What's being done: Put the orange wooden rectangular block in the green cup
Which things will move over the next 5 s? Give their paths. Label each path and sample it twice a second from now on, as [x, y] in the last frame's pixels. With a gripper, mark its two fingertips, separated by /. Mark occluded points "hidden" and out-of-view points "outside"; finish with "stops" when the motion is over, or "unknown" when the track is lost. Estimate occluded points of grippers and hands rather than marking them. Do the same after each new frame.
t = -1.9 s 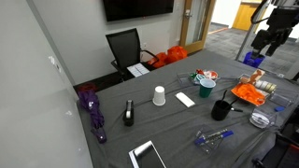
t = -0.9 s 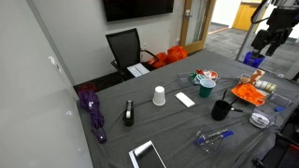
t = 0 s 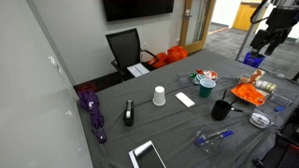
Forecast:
gripper: [266, 54]/[253, 57] [252, 54]/[238, 59] [246, 56]/[234, 62] [247, 56]/[235, 63] [248, 56]/[236, 63] [248, 57]/[236, 65] [248, 65]/[236, 72] [248, 68]/[237, 75] [250, 69]/[239, 76] [248, 74]/[238, 82] [251, 74]/[242, 82]

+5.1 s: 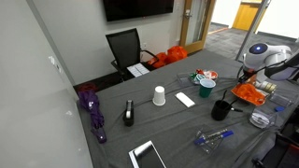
orange wooden rectangular block: [246, 81] [246, 81] [246, 81] [245, 80] [244, 79] [242, 74] [239, 72] [235, 74] [235, 73] [229, 68] [218, 70]
gripper: [251, 74]/[242, 82] [248, 76]/[240, 84] [246, 76]/[241, 81] [245, 75]/[242, 78] [245, 75]/[243, 78] [245, 70]/[242, 72] [242, 66]/[239, 68] [240, 71]/[237, 73] [241, 70]/[238, 71] [237, 65]/[234, 66] [226, 66]/[223, 66]

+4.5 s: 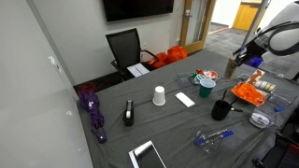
orange wooden rectangular block: [230, 68] [219, 69] [215, 72] [211, 75] [209, 79] [208, 83] [208, 84] [208, 86] stops
gripper: [238, 65]/[235, 66] [227, 66]/[224, 66] [222, 69]/[219, 69] [218, 73]/[215, 73] [216, 75]/[213, 76] [215, 80]/[212, 80] [214, 81]/[211, 82] [214, 82]/[211, 83] [216, 83]/[211, 84] [219, 81]/[210, 84] [219, 80]/[209, 83]

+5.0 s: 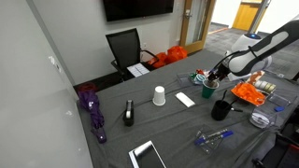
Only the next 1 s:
gripper: [219, 80]/[209, 83] [221, 77]/[211, 81] [232, 68]/[222, 72]

